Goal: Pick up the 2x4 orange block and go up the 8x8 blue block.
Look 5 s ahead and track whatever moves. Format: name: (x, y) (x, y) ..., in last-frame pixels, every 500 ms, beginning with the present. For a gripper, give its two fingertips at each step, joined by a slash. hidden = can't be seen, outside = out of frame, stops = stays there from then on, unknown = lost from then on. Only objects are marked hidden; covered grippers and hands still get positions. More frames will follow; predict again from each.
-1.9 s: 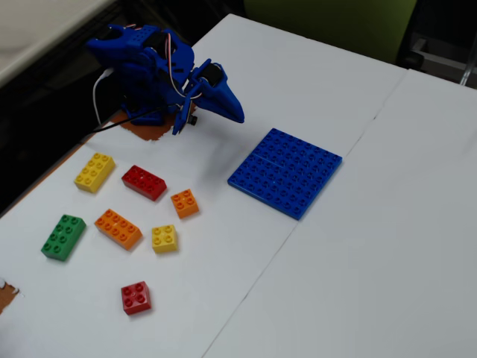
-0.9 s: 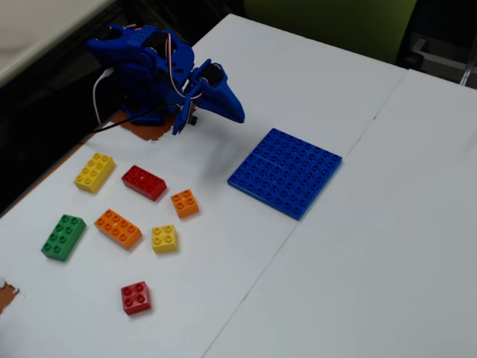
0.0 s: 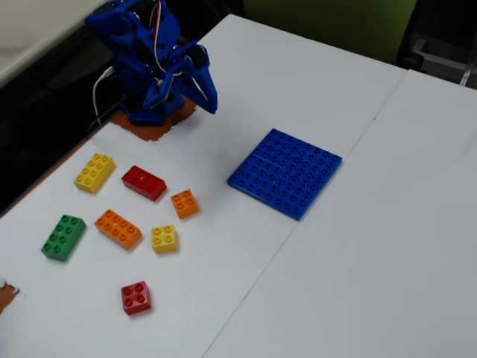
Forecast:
orange 2x4 brick: (118, 229) (118, 229) (118, 229) (118, 229) (118, 229) (118, 229) (118, 229) (118, 229) (118, 229) (118, 228) (123, 202)
gripper: (215, 113)/(215, 113) (171, 100)/(171, 100) (125, 134)/(125, 134) (92, 189)/(92, 189) (94, 227)/(100, 223) (102, 222)/(112, 214) (107, 231)/(125, 217) (108, 239)/(127, 223) (111, 240)/(127, 226) (112, 237)/(126, 226) (118, 210)/(132, 198)

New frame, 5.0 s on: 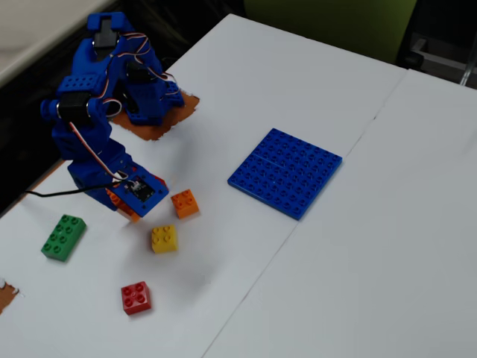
orange 2x4 brick: (123, 202) (168, 182) (214, 163) (250, 150) (264, 145) (268, 140) stops
gripper: (118, 210)/(132, 198) (165, 193)/(180, 182) (212, 169)/(225, 158) (242, 157)/(255, 146) (257, 156)/(270, 145) (260, 149)/(273, 138) (259, 145)/(272, 134) stops

